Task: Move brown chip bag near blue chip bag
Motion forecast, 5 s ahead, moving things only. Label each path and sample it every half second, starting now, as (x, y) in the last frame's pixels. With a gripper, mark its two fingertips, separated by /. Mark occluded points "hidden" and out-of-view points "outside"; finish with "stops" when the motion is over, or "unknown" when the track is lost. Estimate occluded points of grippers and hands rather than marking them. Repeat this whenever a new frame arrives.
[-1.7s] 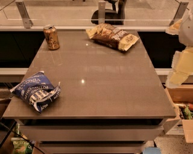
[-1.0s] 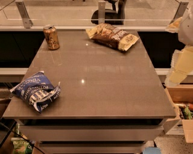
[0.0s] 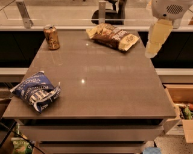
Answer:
robot gripper: (148, 57)/(147, 8) (147, 56)/(145, 8) (142, 55)/(141, 10) (136, 55)/(136, 14) (130, 54)/(131, 17) (126, 54)/(128, 21) (121, 54)/(123, 24) (119, 54)/(121, 25) (119, 53)/(121, 26) (119, 51)/(120, 30) (119, 48)/(120, 35)

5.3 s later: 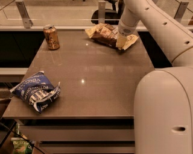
brown chip bag: (112, 36) (111, 35) (111, 35) (107, 35) (104, 35) (106, 36) (108, 37) (108, 39) (107, 45) (110, 53) (116, 57)
robot gripper: (119, 47)/(119, 38) (119, 46)/(119, 38) (118, 45)/(118, 38) (116, 42)/(116, 35) (115, 39)/(115, 31) (117, 37)/(117, 29) (118, 36)/(118, 28) (119, 39)/(118, 31) (118, 47)/(118, 37) (119, 56)/(119, 46) (124, 63)/(126, 52)

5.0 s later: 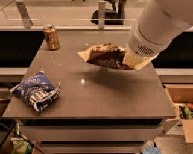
brown chip bag: (116, 57) (117, 61) (117, 63) (116, 65) (115, 66) (114, 70) (114, 75) (116, 79) (114, 80) (112, 80) (111, 80)
robot gripper: (124, 63)/(126, 52) (128, 68)/(131, 55) (131, 70)/(133, 56) (132, 69)/(133, 56) (134, 68)/(133, 56) (134, 74)/(132, 62) (136, 83)/(133, 72) (138, 88)/(134, 78) (135, 88)/(131, 79) (133, 88)/(128, 79) (132, 88)/(127, 79)

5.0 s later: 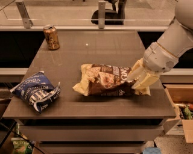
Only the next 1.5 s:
robot gripper: (132, 88)/(127, 79) (132, 88)/(127, 79) (140, 96)/(125, 71) (148, 103)/(124, 62)

